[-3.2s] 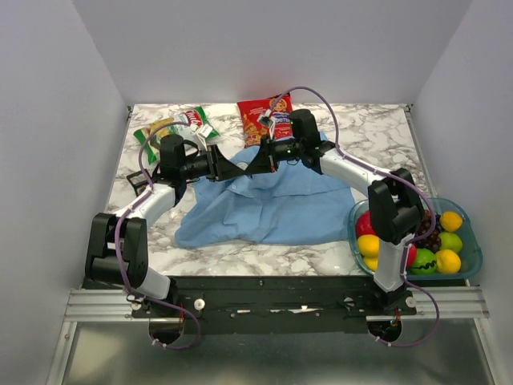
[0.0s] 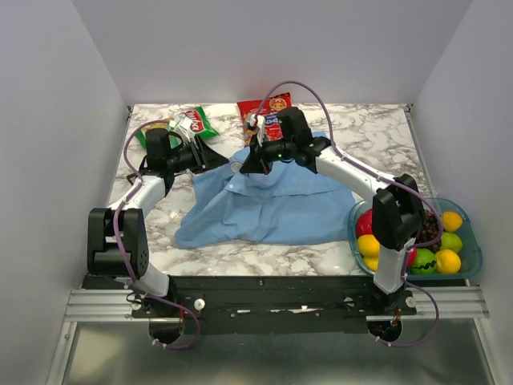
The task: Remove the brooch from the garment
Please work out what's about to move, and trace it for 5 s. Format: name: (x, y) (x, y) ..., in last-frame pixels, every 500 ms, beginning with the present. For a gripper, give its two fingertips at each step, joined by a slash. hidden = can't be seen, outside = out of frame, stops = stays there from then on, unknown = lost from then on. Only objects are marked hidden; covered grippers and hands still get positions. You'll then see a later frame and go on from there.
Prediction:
small round white brooch: (236, 167) (239, 166) (242, 165) (244, 165) (247, 165) (249, 164) stops
robot's left gripper: (224, 162)/(229, 159) (225, 158)/(231, 161) (232, 163)/(237, 168) (242, 168)/(242, 168) (246, 167)/(246, 167) (248, 166)/(248, 166) stops
robot's right gripper: (240, 170)/(240, 170) (245, 169)/(245, 169) (247, 169)/(247, 169) (247, 169)/(247, 169) (248, 170)/(249, 168) (254, 159)/(255, 151) (255, 165)/(255, 162) (255, 164)/(255, 163) (256, 167)/(256, 167) (254, 164)/(254, 164) (253, 163)/(253, 163)

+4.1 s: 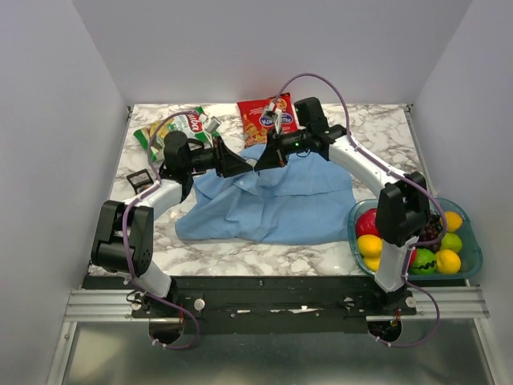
small round white brooch: (251, 164) (250, 160) (249, 160) (250, 159) (249, 159) (249, 156) (246, 151) (238, 150) (238, 163) (240, 163) (242, 163)
robot's left gripper: (251, 163)/(253, 166) (250, 160)/(252, 161) (250, 163)/(252, 164) (248, 162)/(249, 162) (248, 161)/(249, 162) (249, 161)/(249, 161) (245, 152)/(246, 152) (233, 149)/(235, 148) (225, 149)/(230, 150) (231, 157)/(235, 161) (240, 159)/(241, 160)
robot's right gripper: (256, 167)/(256, 167) (254, 164)/(254, 164) (253, 163)/(253, 163) (253, 163)/(253, 163) (252, 164)/(252, 164) (251, 163)/(251, 163) (249, 155)/(249, 155) (241, 155)/(241, 155) (243, 166)/(243, 166) stops

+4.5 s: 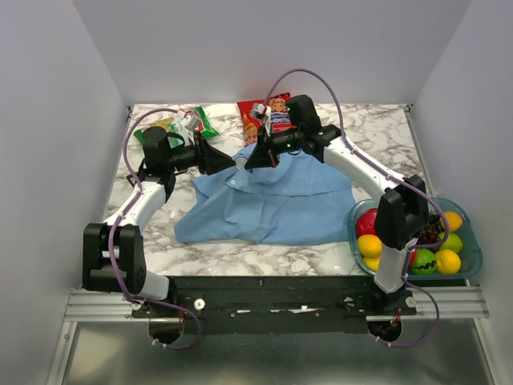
small round white brooch: (240, 163) (242, 163) (245, 162) (244, 165) (243, 166) (239, 159) (230, 163) (228, 163) (222, 162) (223, 164) (225, 166)
robot's left gripper: (232, 158)/(236, 161) (241, 160)/(241, 160) (247, 160)/(247, 160) (246, 164)/(246, 164) (245, 164)/(245, 164) (238, 155)/(238, 155) (229, 164)/(229, 164) (226, 162)/(226, 162) (219, 163)/(219, 163) (225, 163)/(225, 163) (230, 164)/(230, 164)
robot's right gripper: (245, 166)/(245, 166) (245, 166)/(245, 166) (247, 165)/(248, 162) (247, 166)/(247, 165) (247, 167)/(247, 167) (247, 175)/(248, 169) (241, 174)/(241, 174) (235, 182)/(235, 178) (248, 166)/(248, 166) (241, 173)/(244, 163) (228, 174)/(228, 174)

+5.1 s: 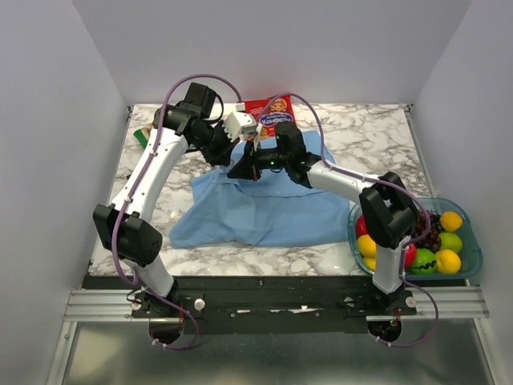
small round white brooch: (225, 166) (225, 166) (226, 166) (234, 172) (243, 179) (245, 179) (245, 176) (245, 173) (244, 171) stops
robot's left gripper: (230, 164)/(230, 164) (227, 163)/(227, 163) (229, 163)/(229, 163) (240, 171)/(240, 171) (244, 177)/(244, 177) (243, 176)/(243, 176) (244, 174)/(244, 174) stops
robot's right gripper: (229, 173)/(229, 173) (240, 166)/(240, 166) (241, 168)/(241, 168) (239, 187)/(239, 186) (248, 175)/(249, 169) (251, 175)/(251, 170) (252, 173)/(250, 167) (250, 173)/(249, 171) (247, 174)/(247, 173) stops

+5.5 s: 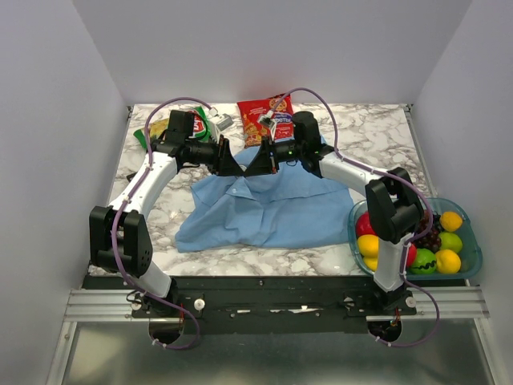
small round white brooch: (242, 169) (242, 169) (241, 168) (243, 167) (240, 162) (234, 154) (235, 159) stops
robot's left gripper: (242, 170)/(244, 172) (241, 171)/(244, 173) (240, 171)/(242, 172) (242, 170)/(243, 170) (239, 163)/(240, 162) (226, 146)/(230, 146) (224, 140)/(232, 143) (226, 159)/(235, 165) (230, 160)/(236, 164) (232, 162)/(236, 164) (234, 160)/(237, 161)
robot's right gripper: (244, 173)/(244, 173) (244, 173)/(244, 173) (243, 173)/(243, 173) (244, 172)/(244, 172) (242, 166)/(242, 166) (238, 158)/(238, 158) (235, 167)/(235, 167) stops

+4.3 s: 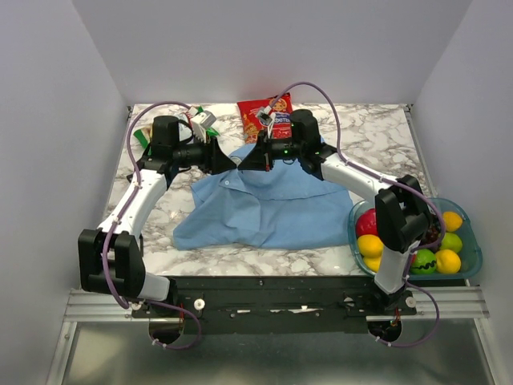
small round white brooch: (236, 161) (236, 160) (237, 158) (233, 160) (227, 163) (229, 160) (235, 156) (238, 155) (239, 155) (241, 148) (243, 136)
robot's left gripper: (232, 161)/(236, 164) (233, 162)/(237, 163) (233, 158)/(236, 159) (231, 153)/(233, 153) (231, 148)/(233, 148) (215, 132)/(224, 136) (225, 157)/(233, 163) (238, 156)/(241, 160) (240, 157)/(242, 159) (242, 152)/(243, 152) (244, 139)/(244, 138)
robot's right gripper: (238, 167)/(238, 167) (238, 167)/(238, 167) (239, 163)/(239, 163) (237, 158)/(237, 158) (239, 157)/(239, 157) (240, 162)/(240, 162) (241, 159)/(241, 159) (242, 159)/(242, 159) (243, 159)/(243, 159) (244, 155)/(244, 155) (245, 142)/(245, 142)

